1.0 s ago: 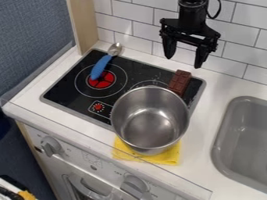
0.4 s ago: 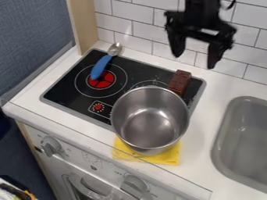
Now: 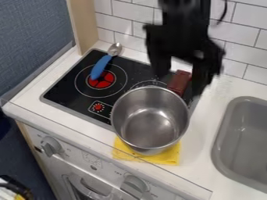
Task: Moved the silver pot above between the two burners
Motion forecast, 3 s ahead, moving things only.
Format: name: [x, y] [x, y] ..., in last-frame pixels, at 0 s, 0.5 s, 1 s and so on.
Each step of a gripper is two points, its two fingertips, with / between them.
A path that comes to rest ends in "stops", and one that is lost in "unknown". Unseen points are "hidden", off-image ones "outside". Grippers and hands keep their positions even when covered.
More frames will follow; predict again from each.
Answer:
silver pot: [150, 120] [157, 118] [160, 117] [155, 99] [155, 68] [148, 54] [141, 63]
robot gripper: [161, 78]/[197, 95] [165, 127]/[196, 147] [171, 144]/[193, 163] [174, 116]/[186, 127] [181, 70]/[186, 71] [173, 58]/[177, 59] [165, 66]/[169, 66]

